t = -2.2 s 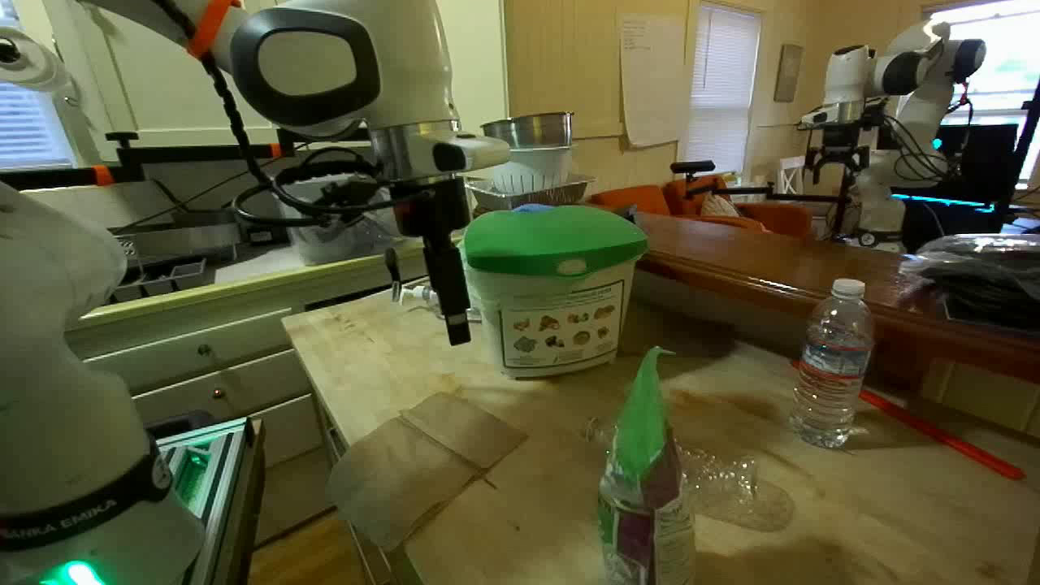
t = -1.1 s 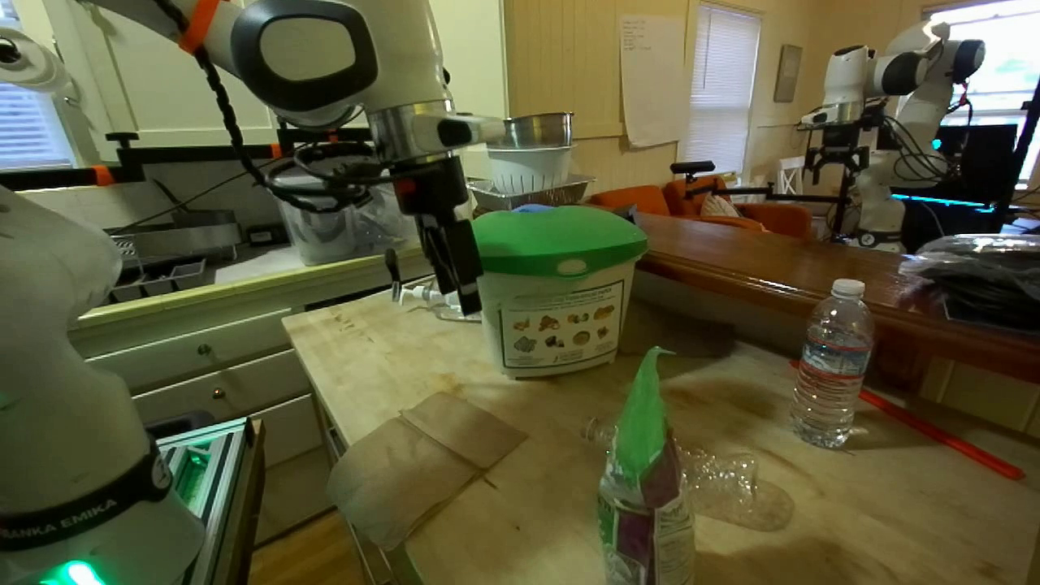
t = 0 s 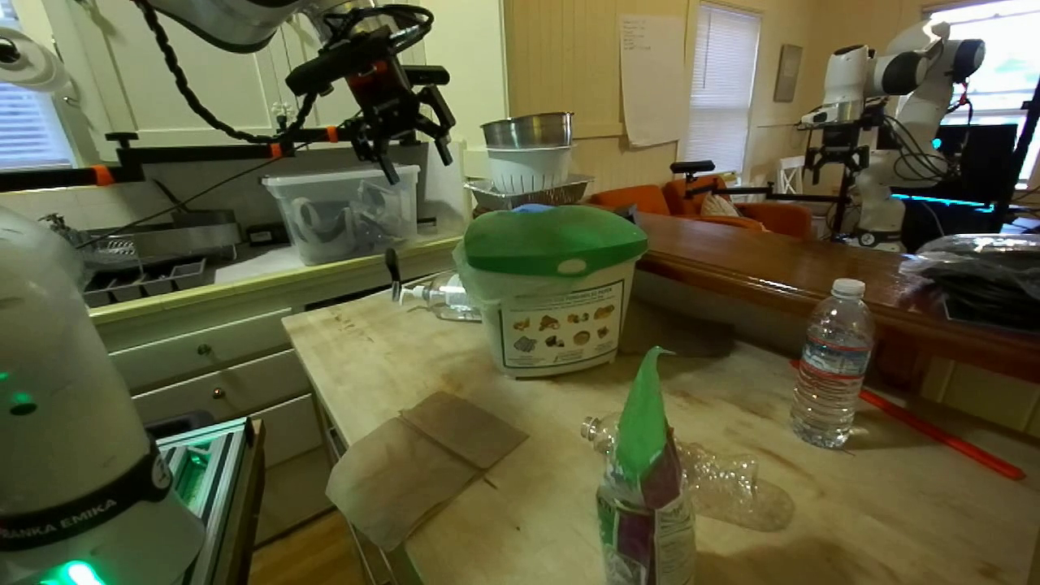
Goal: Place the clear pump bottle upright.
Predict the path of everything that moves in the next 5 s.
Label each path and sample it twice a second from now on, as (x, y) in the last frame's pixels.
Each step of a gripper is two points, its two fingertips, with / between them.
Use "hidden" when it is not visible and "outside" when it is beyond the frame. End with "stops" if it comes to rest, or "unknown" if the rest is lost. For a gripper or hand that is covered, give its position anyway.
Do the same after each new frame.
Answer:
gripper: (448, 165)/(399, 183) (452, 155)/(403, 176) (463, 161)/(424, 188) (461, 178)/(425, 206) (427, 192)/(391, 214) (419, 221)/(389, 239) (418, 234)/(392, 256) (421, 241)/(394, 262) (417, 266)/(391, 285) (423, 276)/(400, 296) (429, 281)/(410, 300)

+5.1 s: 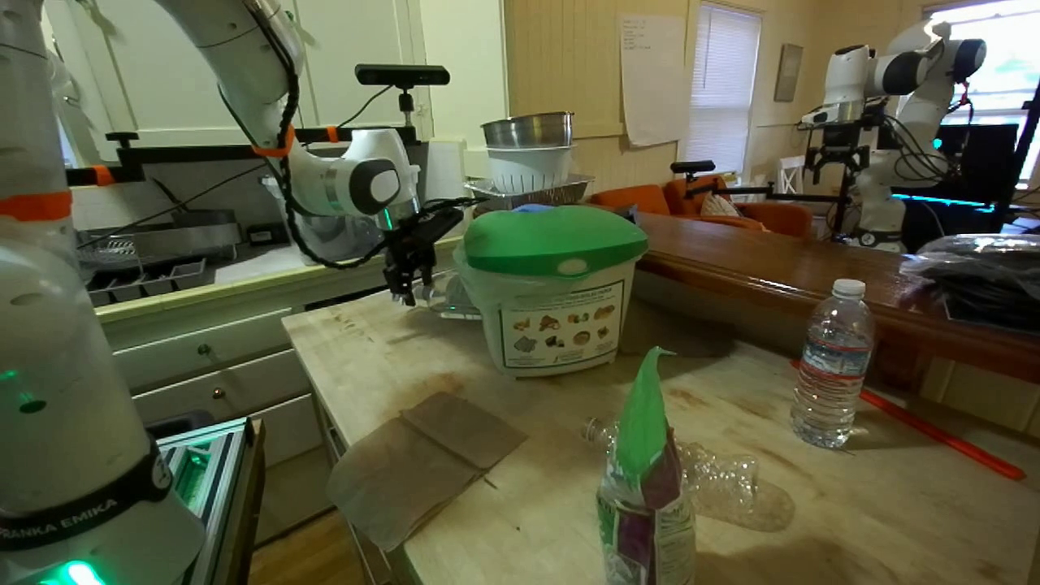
clear pump bottle: (452, 297) (453, 295) (445, 284) (434, 270) (435, 279) (430, 285) (417, 277) (405, 252) (403, 253) (398, 248) (409, 261)
gripper: (428, 287)/(412, 303) (425, 292)/(417, 300) (415, 270)/(407, 278) (399, 248)/(390, 257) (401, 254)/(391, 263) (409, 244)/(397, 255) (386, 237)/(375, 248) (376, 206)/(364, 218) (375, 208)/(362, 218) (385, 187)/(369, 194) (405, 191)/(388, 194)

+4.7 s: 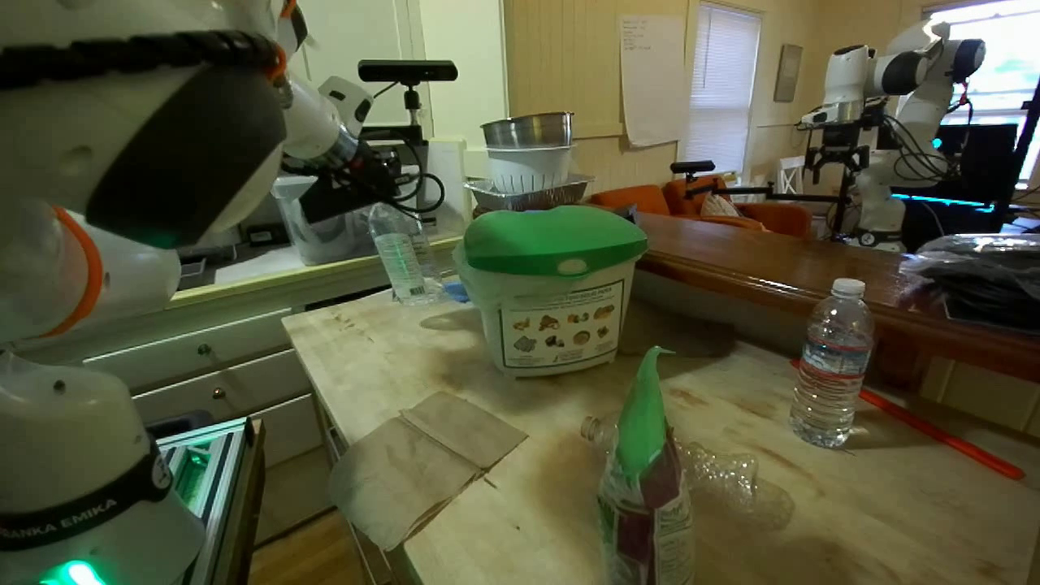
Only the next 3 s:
clear pump bottle: (400, 249) (413, 267) (420, 276) (422, 275) (416, 281) stops
gripper: (393, 186)/(377, 191) (411, 197)/(395, 201) (417, 211)/(402, 214) (417, 212)/(381, 220) (406, 218)/(362, 227) (406, 225)/(361, 238) (375, 238)/(329, 251)

